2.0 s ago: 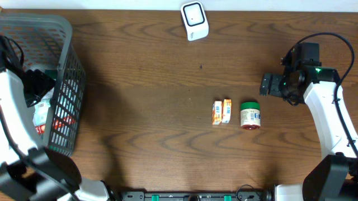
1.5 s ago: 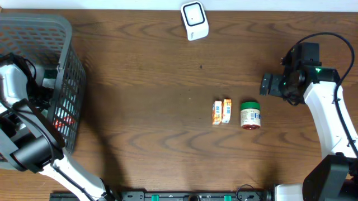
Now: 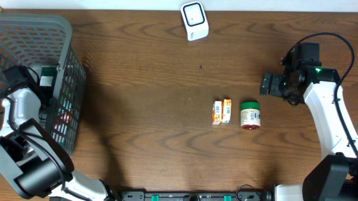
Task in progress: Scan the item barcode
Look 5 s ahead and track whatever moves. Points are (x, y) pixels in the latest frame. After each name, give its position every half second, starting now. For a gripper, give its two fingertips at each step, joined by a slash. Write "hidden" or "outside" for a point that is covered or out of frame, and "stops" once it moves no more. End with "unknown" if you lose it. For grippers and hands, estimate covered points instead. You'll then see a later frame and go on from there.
light teal wipes packet: hidden hidden hidden hidden hidden hidden hidden hidden (29, 88) (123, 101) (161, 108)
red Nescafe stick sachet: (51, 123) (51, 125) (51, 125) (51, 126) (51, 125) (51, 125) (50, 123) (47, 120) hidden (125, 107) (160, 112)
robot's left gripper: (51, 124)/(55, 99) (54, 111)/(54, 110) (38, 107)/(38, 101) (53, 127)/(57, 101) (52, 122)/(58, 96) (47, 128)/(52, 101) (48, 124)/(50, 113) (37, 107)/(38, 103) (18, 80)/(19, 76) (123, 100)/(126, 99) (164, 108)/(167, 107)

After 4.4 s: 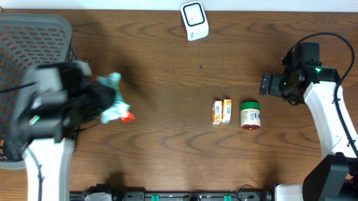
light teal wipes packet: (114, 99) (159, 107) (170, 112) (176, 114) stops
red Nescafe stick sachet: (116, 106) (159, 111) (164, 114) (167, 117) stops
robot's left gripper: (108, 95)/(111, 93) (157, 107)/(161, 107) (162, 110)/(179, 110) (150, 84)/(170, 84) (60, 56)/(80, 48) (0, 92)/(27, 70) (40, 101)/(65, 88) (49, 105)/(73, 93) (50, 103)/(67, 94) (53, 107)/(75, 95) (49, 109)/(72, 97)

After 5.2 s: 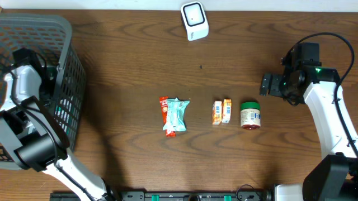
robot's left gripper: (47, 110)/(69, 97) (36, 112)/(55, 94) (43, 116)/(62, 101) (49, 110)/(69, 98) (52, 105)/(73, 93) (49, 110)/(71, 99) (42, 112)/(64, 100) (35, 104)/(58, 91) (44, 112)/(69, 99) (48, 109)/(53, 106) (31, 114)/(53, 104)

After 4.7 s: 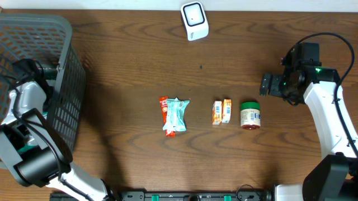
light teal wipes packet: (176, 114) (176, 114) (176, 114) (176, 114) (176, 114) (176, 114) (176, 114) (176, 114) (177, 114) (181, 113) (186, 112)
red Nescafe stick sachet: (167, 117) (167, 117) (167, 117) (167, 117) (167, 117) (167, 117) (167, 117) (167, 117) (168, 117) (173, 116) (177, 115)
green 3M gloves package: (41, 110) (41, 110) (28, 111) (14, 111) (0, 112) (57, 91) (95, 90) (121, 102) (142, 111) (148, 112) (154, 112)
robot's left gripper: (36, 113)/(55, 105) (28, 114)/(50, 103) (30, 113)/(41, 106) (32, 102)/(34, 101) outside (57, 83)/(59, 83) (128, 85)/(129, 84) (153, 96)/(155, 96) (144, 111)/(146, 110) (161, 107)/(162, 106) (149, 102)/(166, 96)

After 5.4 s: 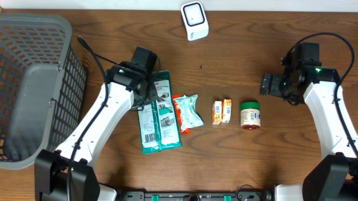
robot's left gripper: (141, 100)/(142, 99) (108, 102)/(127, 95) (106, 102)/(128, 94) stops
robot's right gripper: (262, 88)/(289, 94) (262, 88)/(289, 94) (257, 89)/(275, 94) (206, 83)/(206, 83) (189, 97)/(189, 97) (181, 111)/(181, 111) (187, 101)/(187, 101) (192, 106)/(192, 106) (195, 100)/(195, 100) (197, 98)/(197, 98) (194, 104)/(194, 104)

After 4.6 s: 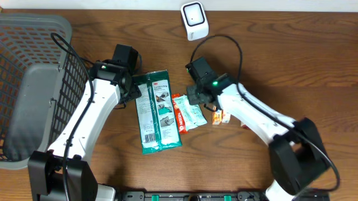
robot's right gripper: (196, 94)/(196, 94) (196, 107)/(196, 107) (193, 95)/(193, 95) (197, 109)/(197, 109) (189, 104)/(189, 104) (193, 128)/(193, 128) (183, 102)/(183, 102) (181, 101)/(181, 101) (184, 99)/(184, 99) (192, 104)/(200, 102) (192, 117)/(201, 115)

